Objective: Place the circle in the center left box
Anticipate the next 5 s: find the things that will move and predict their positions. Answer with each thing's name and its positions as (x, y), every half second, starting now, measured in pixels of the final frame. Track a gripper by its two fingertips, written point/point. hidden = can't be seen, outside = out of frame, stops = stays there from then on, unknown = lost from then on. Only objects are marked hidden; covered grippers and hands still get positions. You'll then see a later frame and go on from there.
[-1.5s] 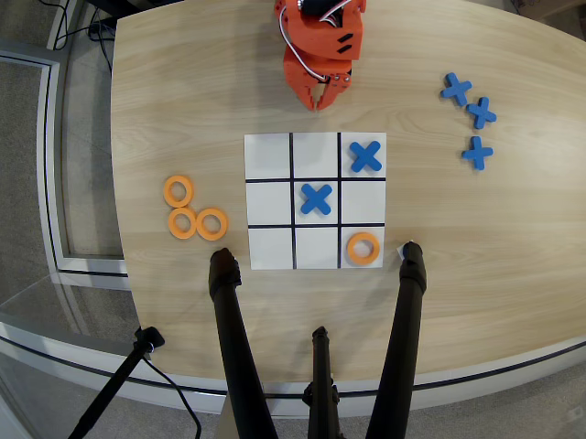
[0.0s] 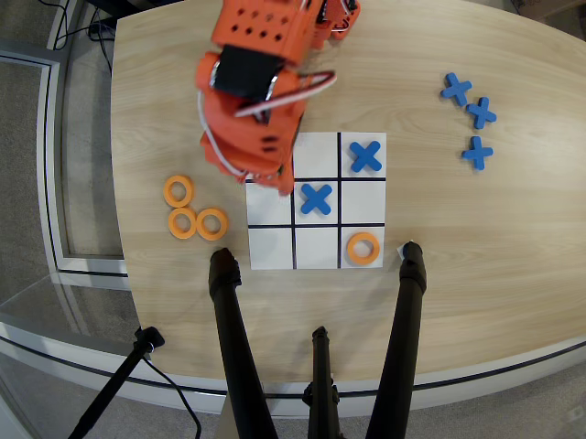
orange ring: (211, 224) hidden hidden hidden hidden hidden hidden hidden (273, 219) (374, 207) (364, 202)
gripper: (250, 180)/(284, 192) (214, 218)/(245, 230) (212, 222)/(240, 234) (216, 216)/(242, 228) (212, 213)/(238, 226) (220, 201)/(245, 216) (222, 202)/(225, 204) (232, 202)/(235, 204) (291, 221)/(295, 223) (388, 207)/(392, 208) (372, 202)/(376, 203)

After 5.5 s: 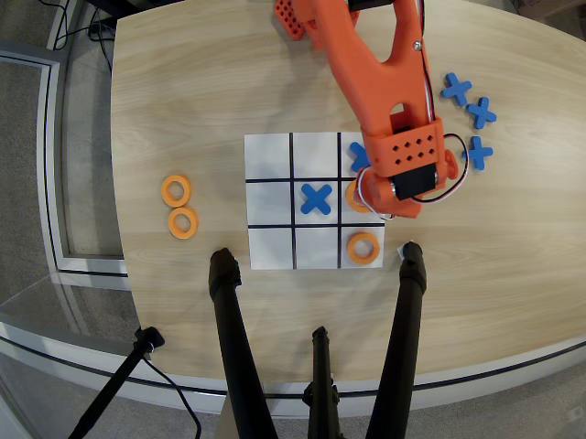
gripper: (375, 196)/(379, 197) (376, 198)/(380, 198) (373, 201)/(378, 202) (377, 207)/(406, 212) (364, 156)/(406, 157) (329, 117)/(361, 118) (291, 105)/(291, 105) (226, 33)/(226, 33) (230, 6)/(230, 6) (229, 11)/(229, 11) (228, 14)/(228, 14)

